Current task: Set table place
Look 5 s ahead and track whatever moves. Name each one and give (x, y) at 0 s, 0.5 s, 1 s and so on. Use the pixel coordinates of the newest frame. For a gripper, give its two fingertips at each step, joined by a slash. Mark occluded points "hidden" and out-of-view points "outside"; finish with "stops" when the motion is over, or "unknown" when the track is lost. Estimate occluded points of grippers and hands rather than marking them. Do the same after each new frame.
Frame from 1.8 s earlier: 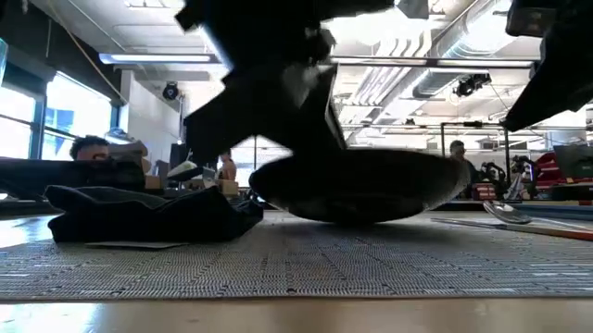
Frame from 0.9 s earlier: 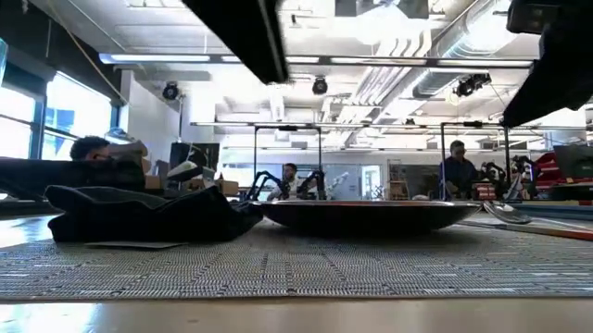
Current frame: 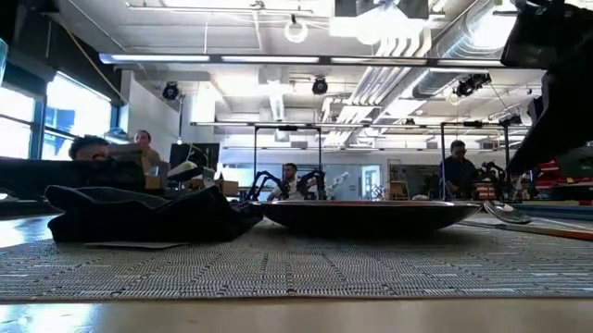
blue translucent cup: (2, 61) (2, 61) (25, 93) (208, 87) (322, 122) (349, 150) (350, 150) (339, 161) (315, 162) (288, 157) (294, 161)
left gripper: outside (0, 79)/(0, 60) (5, 42)/(20, 32) (199, 65)/(206, 55) (312, 106)/(316, 98) (337, 130)/(341, 122) (339, 130)/(342, 122) (332, 142)/(335, 133) (311, 143)/(316, 137) (287, 140)/(294, 136) (298, 142)/(298, 137)
right gripper: (512, 176)/(507, 170) (511, 180)/(504, 175) (506, 175)/(499, 169) (505, 174)/(499, 169) (506, 174)/(500, 169) (507, 175)/(500, 169) (507, 176)/(500, 170) (503, 173)/(497, 166) (500, 172)/(493, 165) (496, 171)/(489, 165) (494, 170)/(488, 164)

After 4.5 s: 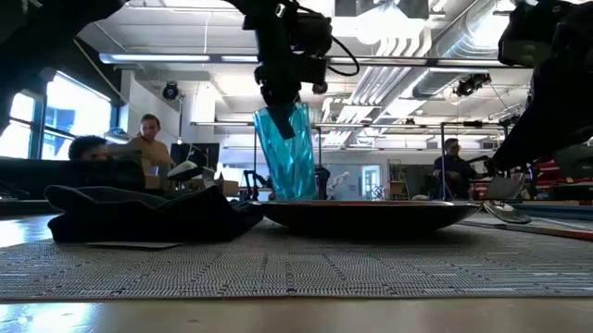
blue translucent cup: (287, 156) (294, 161) (296, 163) (296, 163) (296, 163) (296, 163) (295, 163) (307, 165) (358, 152) (423, 151) (444, 166)
left gripper: (286, 140)/(294, 136) (298, 142)/(298, 137) (302, 131)/(303, 124) (272, 119)/(274, 113) (223, 112)/(226, 108) (183, 110)/(187, 107) (175, 124)/(178, 121) (172, 131)/(175, 129) (175, 130)/(179, 128) (180, 127)/(183, 125) (185, 125)/(190, 122)
right gripper: (496, 171)/(489, 165) (494, 170)/(488, 164) (498, 170)/(491, 163) (461, 146)/(454, 140) (396, 107)/(391, 102) (342, 84)/(337, 80) (324, 112)/(316, 110) (321, 136)/(314, 133) (363, 130)/(362, 124) (424, 126)/(424, 121) (443, 142)/(443, 136)

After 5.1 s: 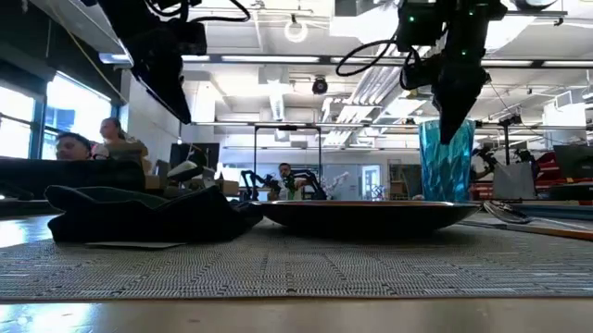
dark round plate: (365, 216) (365, 216) (365, 216) (365, 216) (365, 216) (370, 217) (365, 218) (350, 218) stops
dark folded cloth napkin: (152, 216) (152, 216) (152, 216) (152, 216) (152, 216) (155, 218) (147, 217) (131, 216) stops
left gripper: (186, 125)/(191, 121) (186, 125)/(191, 121) (183, 122)/(188, 118) (145, 131)/(151, 128) (26, 171)/(35, 163) (0, 236)/(0, 231) (0, 234)/(0, 229) (5, 217)/(6, 213) (32, 171)/(38, 165) (58, 125)/(69, 118) (76, 99)/(91, 92)
right gripper: (445, 145)/(445, 140) (441, 136)/(439, 131) (444, 108)/(441, 105) (516, 125)/(510, 121) (582, 172)/(581, 167) (591, 224)/(591, 219) (591, 231)/(591, 227) outside outside outside (591, 225)/(591, 221)

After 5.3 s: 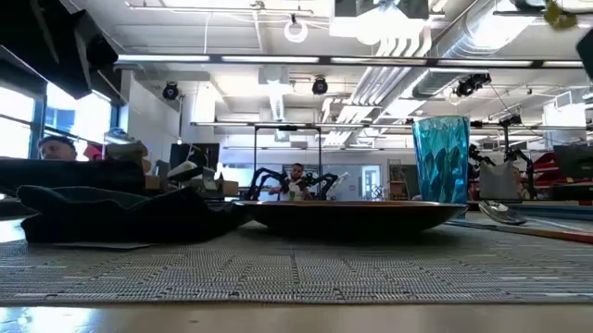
left gripper: (76, 99)/(91, 92) (120, 105)/(132, 89) (175, 59)/(180, 52) (179, 54)/(183, 49) (171, 59)/(175, 53) (163, 63)/(166, 57) (151, 68)/(154, 61) (148, 82)/(151, 75) stops
right gripper: (591, 194)/(591, 190) (544, 102)/(537, 96) (439, 76)/(411, 68) (428, 62)/(410, 54) (442, 56)/(439, 49) (456, 75)/(452, 68) (457, 93)/(454, 87) stops

